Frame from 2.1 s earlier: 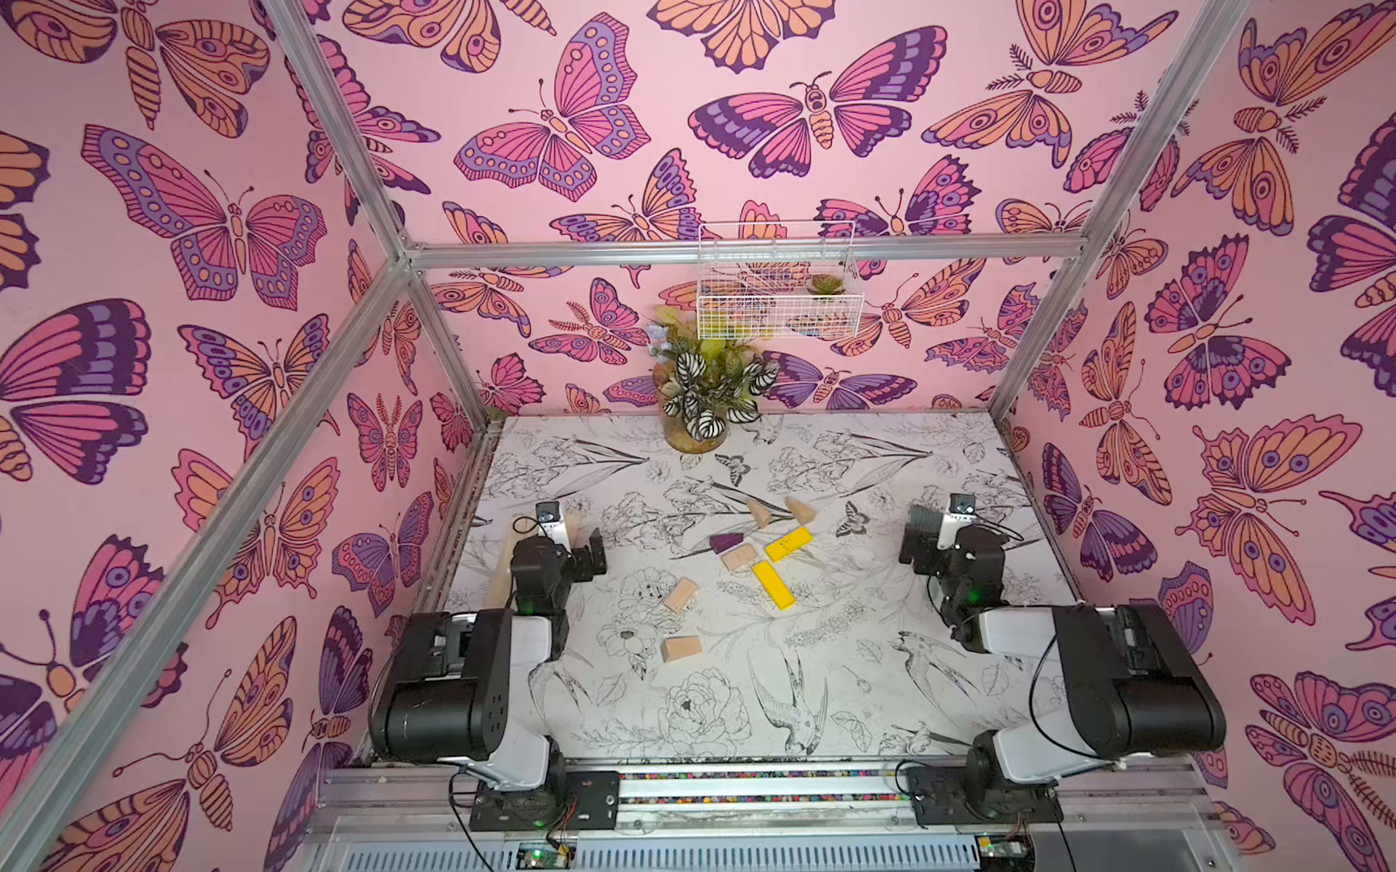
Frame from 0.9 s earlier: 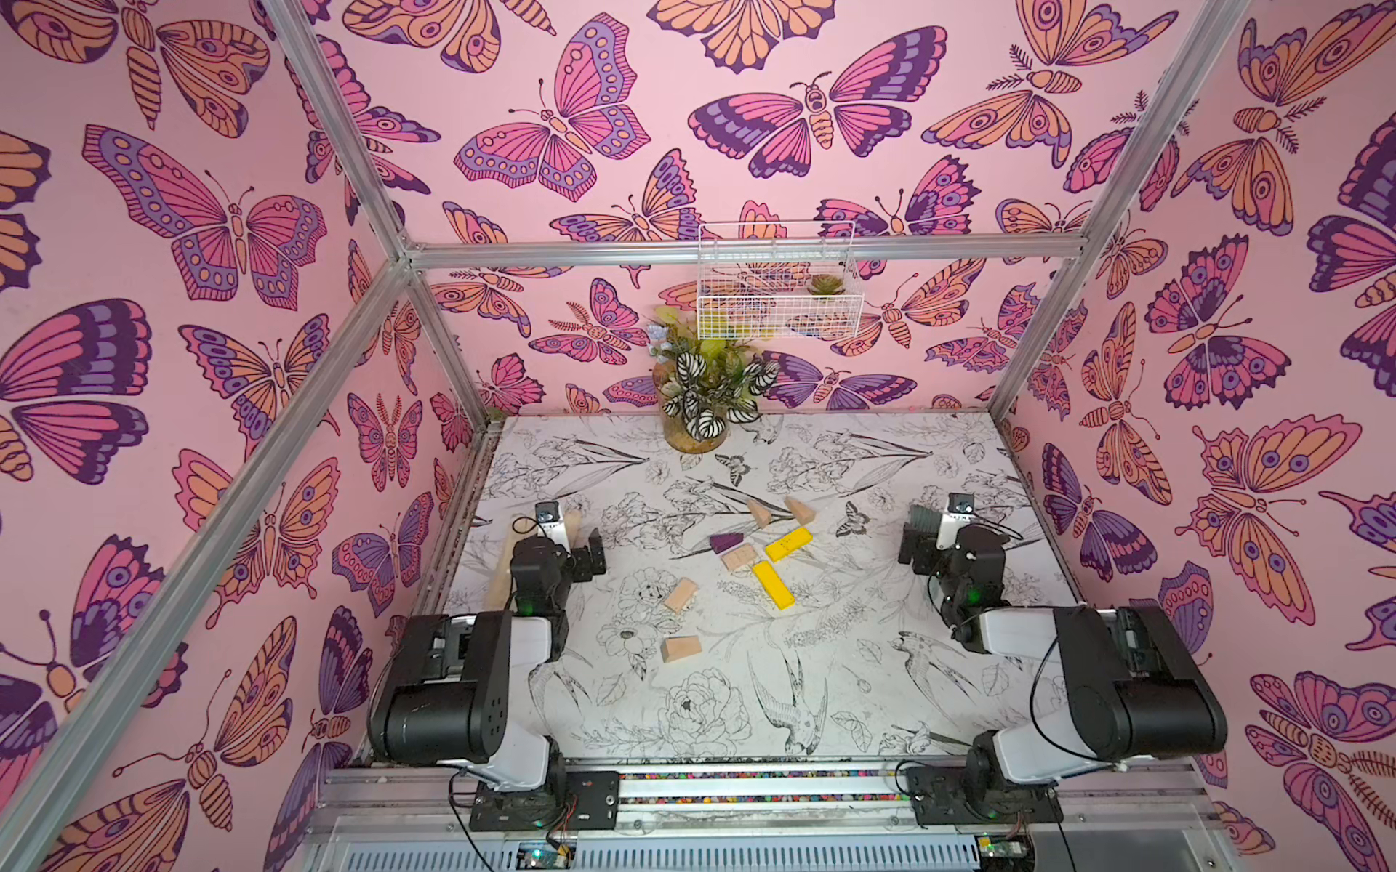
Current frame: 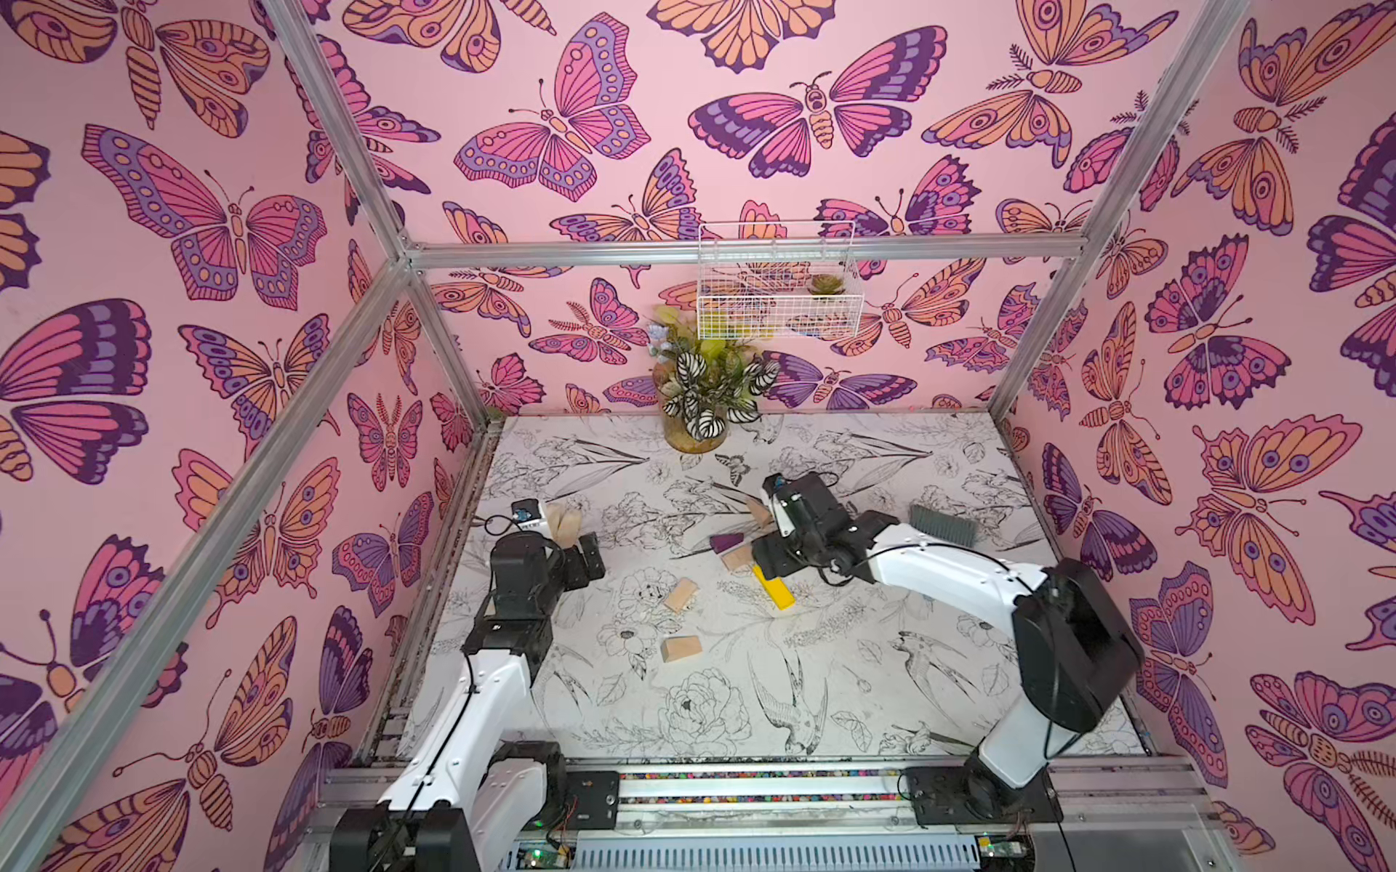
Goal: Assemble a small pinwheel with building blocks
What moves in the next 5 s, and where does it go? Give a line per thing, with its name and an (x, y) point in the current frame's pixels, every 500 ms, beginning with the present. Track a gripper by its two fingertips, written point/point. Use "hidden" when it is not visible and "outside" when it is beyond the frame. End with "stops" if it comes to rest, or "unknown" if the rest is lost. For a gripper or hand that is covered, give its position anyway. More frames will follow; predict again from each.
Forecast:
yellow bar block: (774, 584) (774, 584) (776, 587) (789, 608) (798, 621) stops
robot's left gripper: (539, 549)/(594, 537) (549, 561)/(603, 547) (551, 564)/(604, 550) (555, 567)/(607, 553) (555, 568)/(607, 554) (556, 569)/(608, 554) (550, 573)/(603, 556) stops
robot's right gripper: (754, 555)/(793, 538) (719, 566)/(756, 550) (719, 570)/(752, 556) (744, 593)/(772, 583) (736, 587)/(765, 579) (722, 582)/(757, 570) (700, 582)/(740, 559) (664, 612)/(697, 582) (669, 611)/(691, 588) (690, 611)/(715, 593) (728, 595)/(758, 586)

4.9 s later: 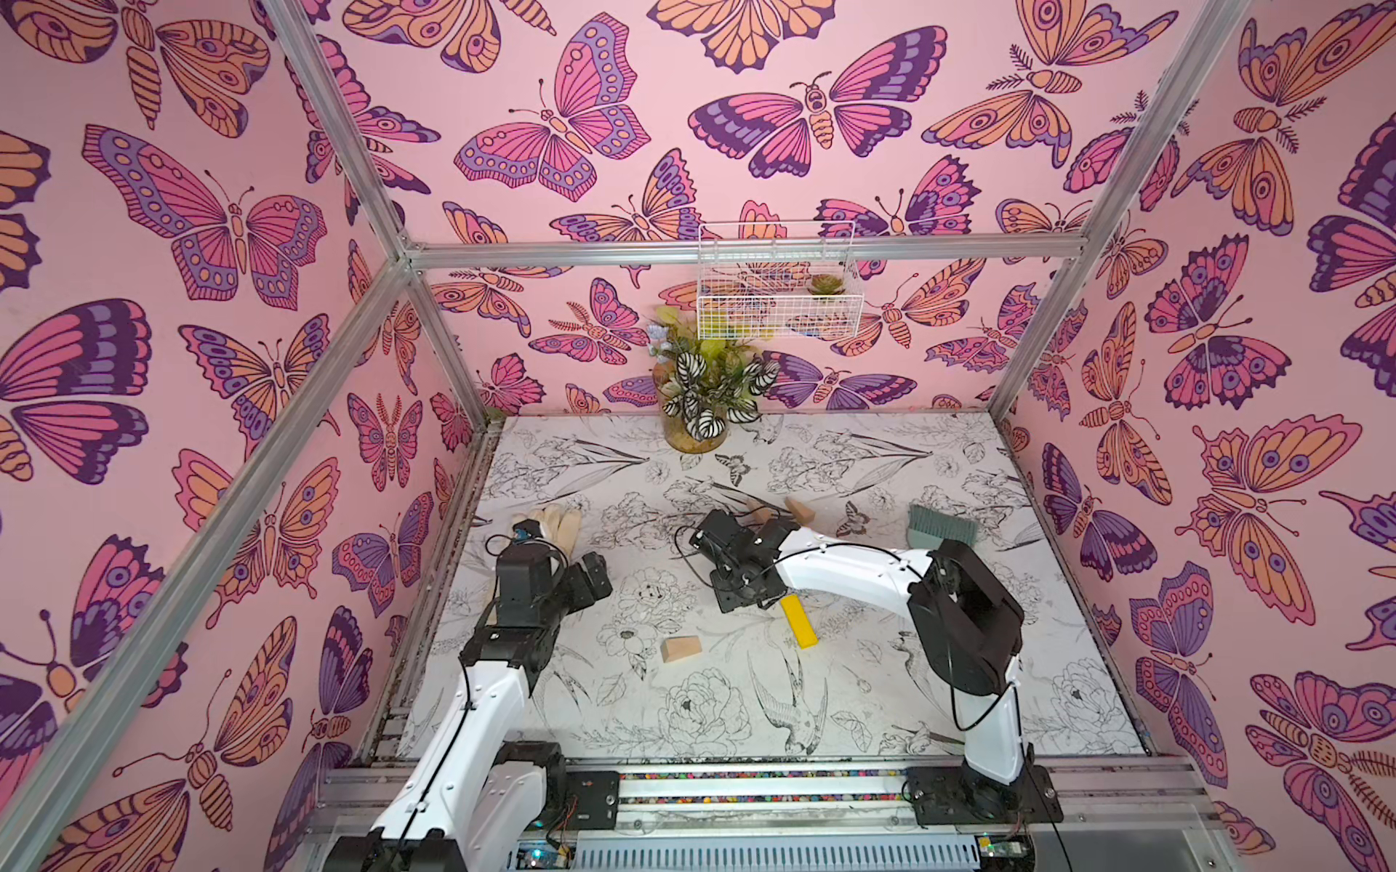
robot's left gripper: (551, 581)/(602, 561) (551, 581)/(603, 561) (552, 582)/(603, 562) (552, 582)/(603, 562) (554, 582)/(604, 562) (554, 582)/(604, 562) (554, 582)/(605, 562) (554, 582)/(605, 563) (555, 583)/(605, 563) (597, 555)/(648, 565) (663, 599)/(694, 630)
robot's right gripper: (725, 596)/(754, 586) (730, 592)/(760, 586) (727, 588)/(756, 583) (726, 586)/(759, 581) (721, 588)/(762, 581) (720, 580)/(759, 574) (722, 579)/(757, 574) (725, 577)/(756, 572) (719, 575)/(759, 568) (754, 528)/(796, 524) (772, 593)/(807, 577)

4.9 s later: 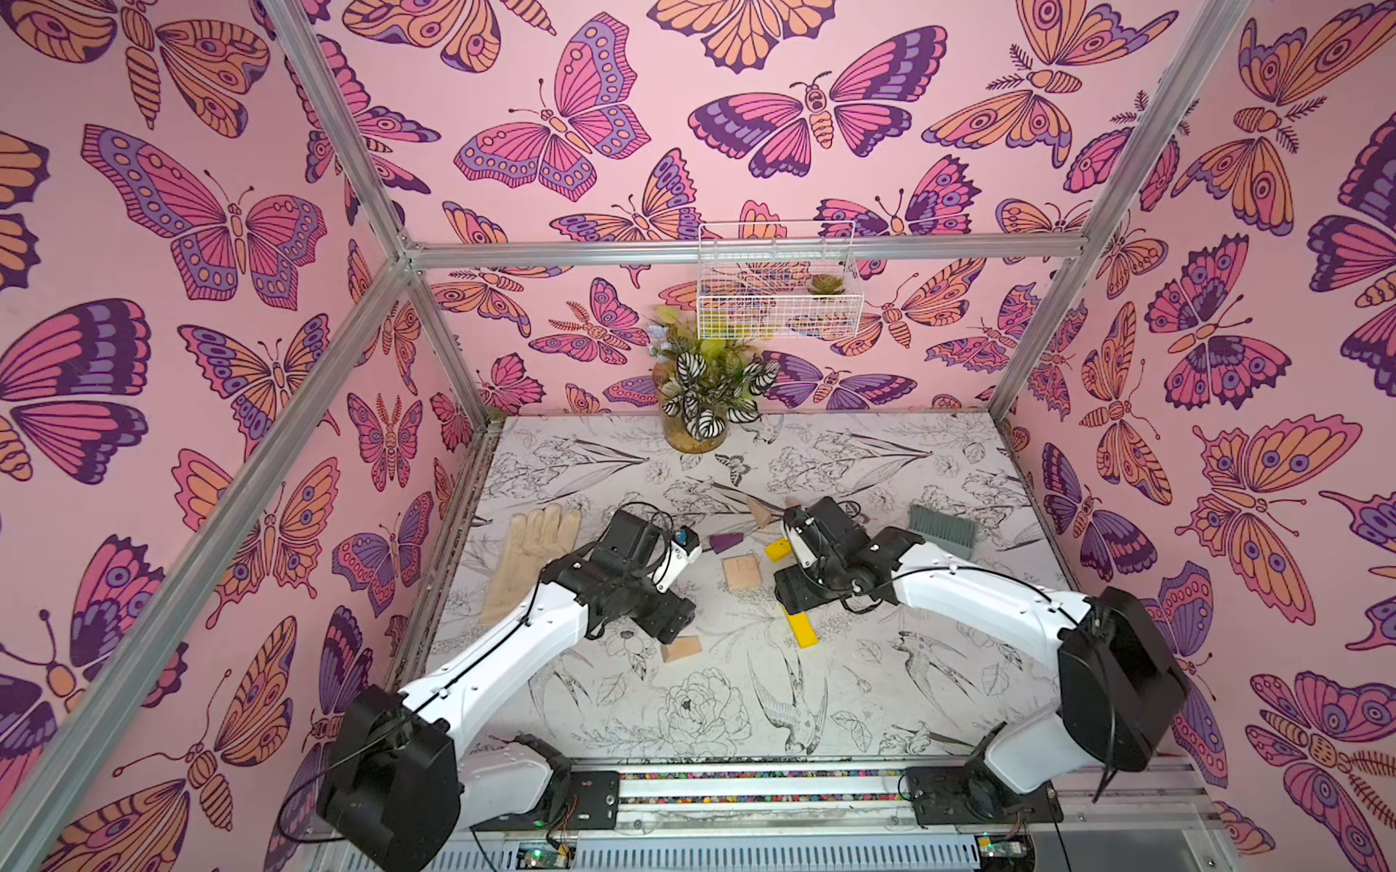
wooden wedge block: (681, 647) hidden (683, 647) (685, 646) (703, 639) (711, 637) hidden hidden hidden hidden (702, 619)
robot's left gripper: (657, 589)/(692, 620) (665, 639)/(686, 665) (658, 640)/(677, 665) (670, 646)/(680, 661) (693, 648)/(702, 658) (710, 649)/(718, 656) (711, 653)/(718, 660) (705, 649)/(719, 661) (637, 601)/(676, 617) (583, 591)/(633, 595) (582, 591)/(632, 594)
robot's right gripper: (776, 595)/(813, 582) (757, 615)/(783, 589) (758, 612)/(781, 584) (761, 615)/(784, 586) (760, 651)/(768, 619) (731, 669)/(731, 637) (731, 658)/(729, 636) (727, 648)/(726, 643) (717, 628)/(717, 623) (714, 622)/(714, 618) (713, 626)/(713, 611)

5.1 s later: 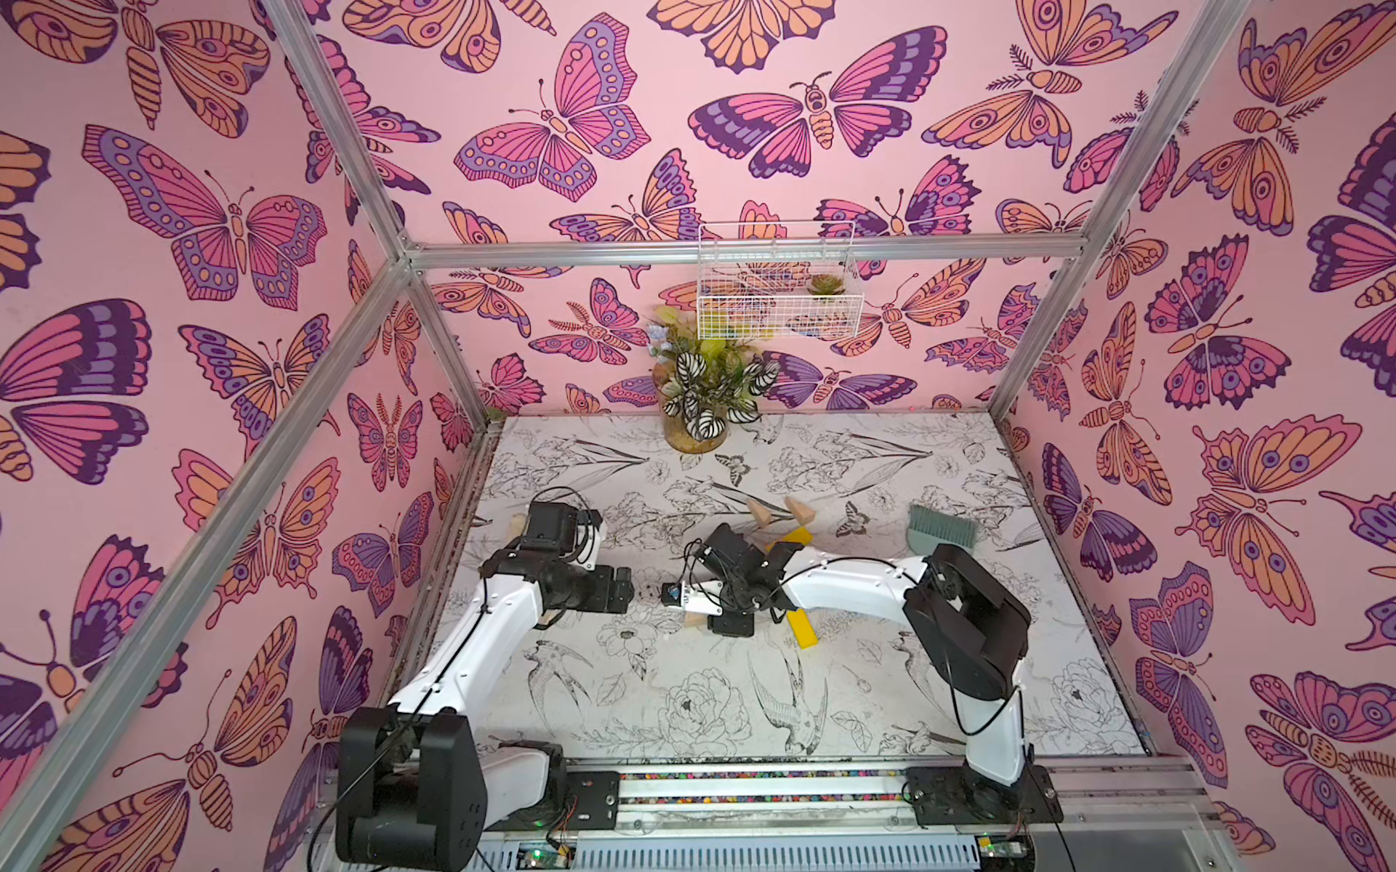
robot's left gripper: (582, 591)/(632, 594) (614, 583)/(659, 601) (683, 582)/(709, 618) (698, 599)/(714, 626) (707, 608)/(714, 617) (709, 606)/(716, 615) (711, 605)/(718, 613) (708, 591)/(730, 613) (626, 544)/(675, 556) (594, 562)/(649, 559) (592, 576)/(647, 571)
robot's right gripper: (711, 626)/(712, 606) (720, 559)/(733, 528) (795, 563)/(821, 545) (812, 565)/(839, 551) (816, 567)/(843, 554) (816, 570)/(844, 558) (817, 572)/(844, 559) (814, 568)/(842, 555) (762, 528)/(784, 510) (732, 548)/(747, 526) (728, 547)/(741, 525)

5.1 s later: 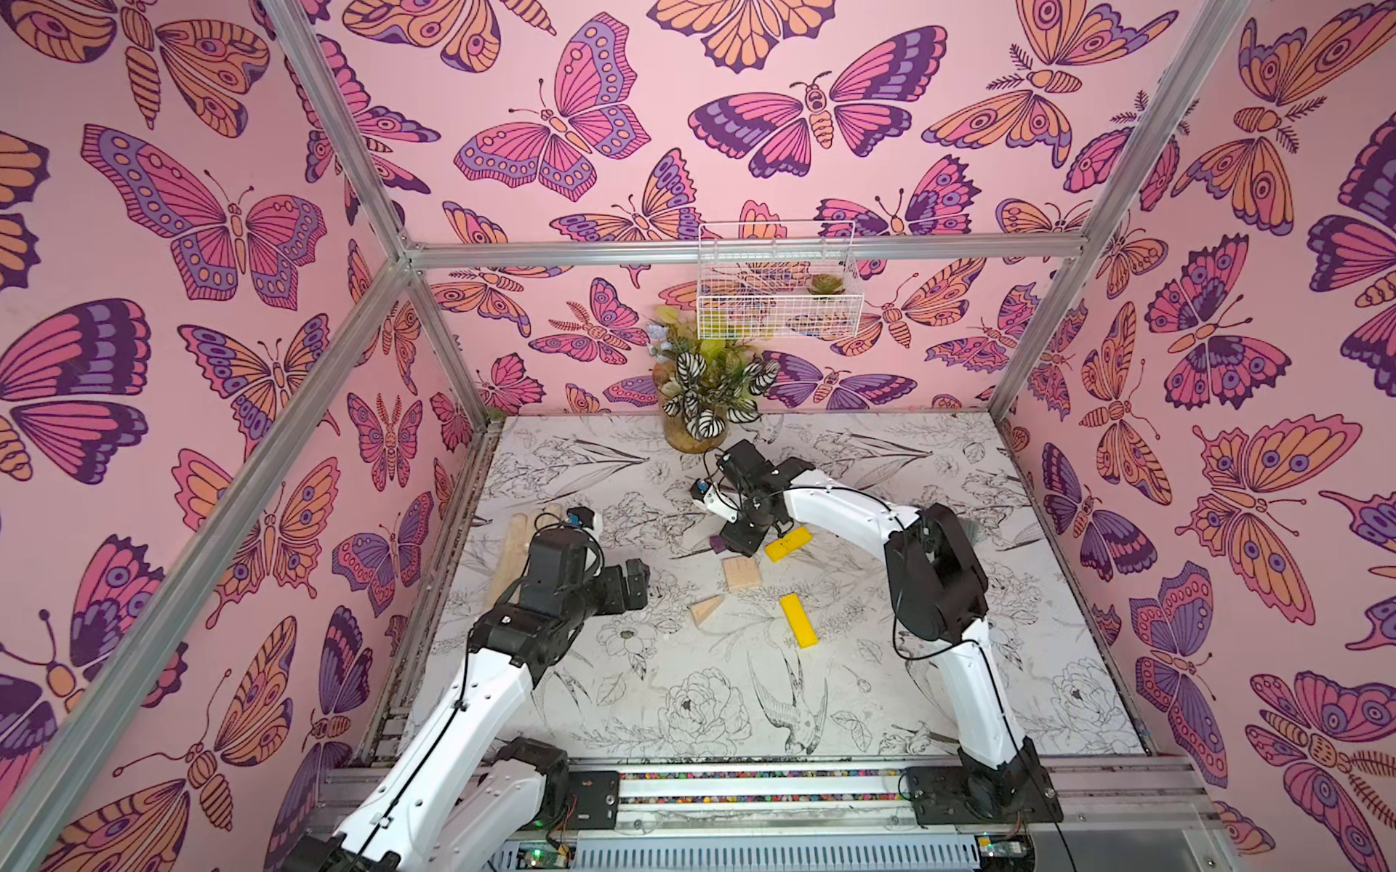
robot's left gripper: (592, 576)/(647, 571) (592, 575)/(647, 570) (593, 575)/(648, 570) (593, 579)/(648, 574) (594, 581)/(649, 576) (596, 582)/(650, 576) (598, 584)/(651, 577) (598, 584)/(651, 578) (598, 579)/(652, 573) (646, 517)/(695, 534) (722, 485)/(746, 520)
robot's right gripper: (728, 548)/(741, 526) (720, 544)/(729, 529) (705, 549)/(709, 543) (696, 550)/(700, 544) (694, 552)/(700, 543) (697, 551)/(701, 546) (701, 554)/(705, 548) (698, 556)/(708, 544) (696, 543)/(712, 526) (772, 501)/(794, 492) (847, 528)/(872, 528)

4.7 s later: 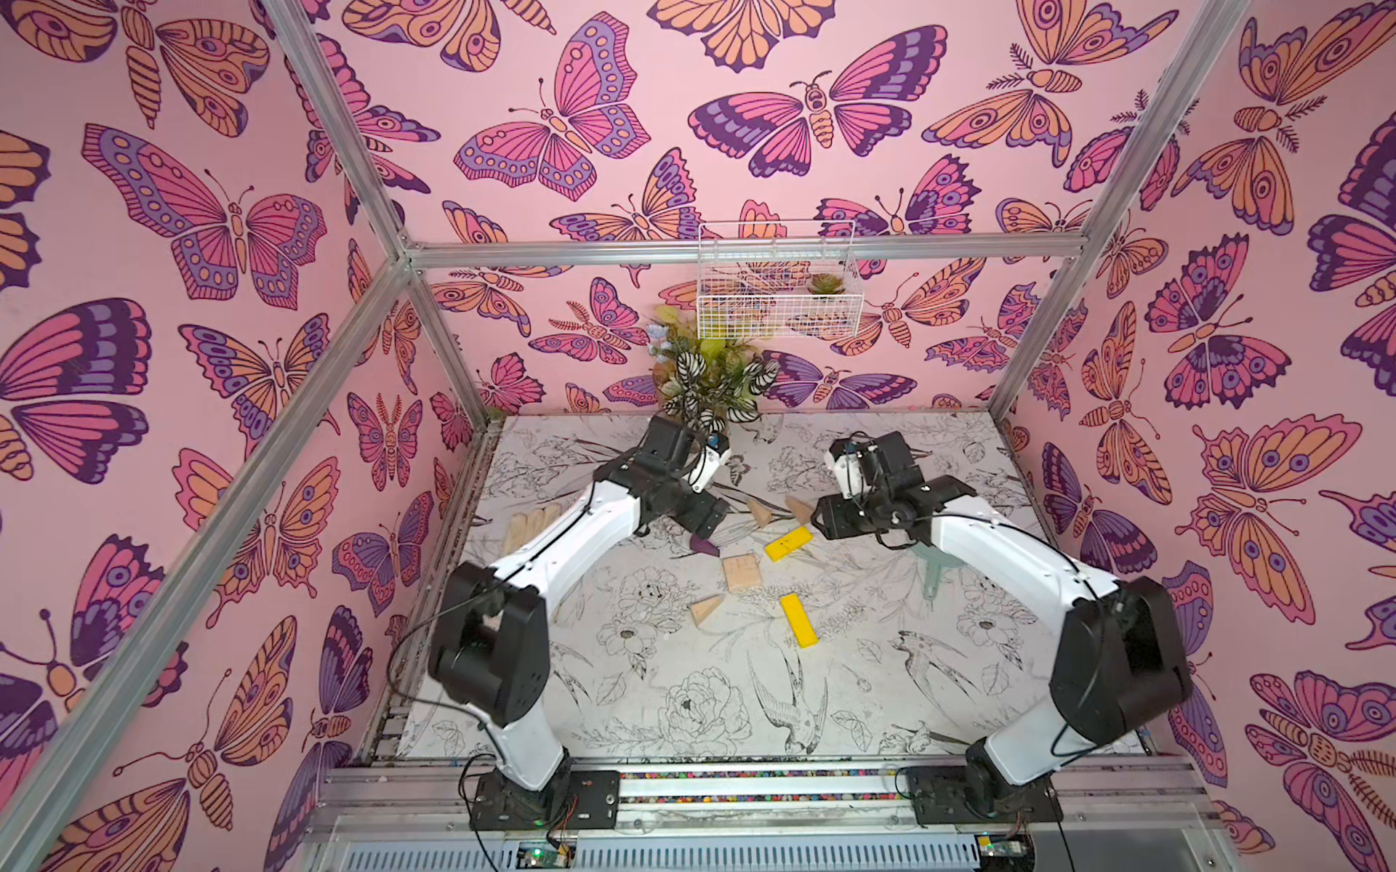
robot's left gripper: (688, 491)/(726, 519) (734, 481)/(751, 520) (748, 489)/(760, 528) (760, 497)/(771, 526) (761, 514)/(769, 524) (761, 527)/(767, 531) (762, 531)/(769, 534) (761, 536)/(769, 538) (757, 536)/(777, 543) (735, 546)/(764, 555) (696, 548)/(731, 557)
robot's right gripper: (811, 520)/(836, 516) (864, 540)/(890, 542) (874, 543)/(900, 546) (874, 545)/(901, 548) (872, 553)/(899, 556) (869, 561)/(895, 565) (868, 564)/(892, 568) (867, 562)/(891, 567) (864, 565)/(888, 570) (825, 553)/(850, 556) (780, 545)/(808, 548)

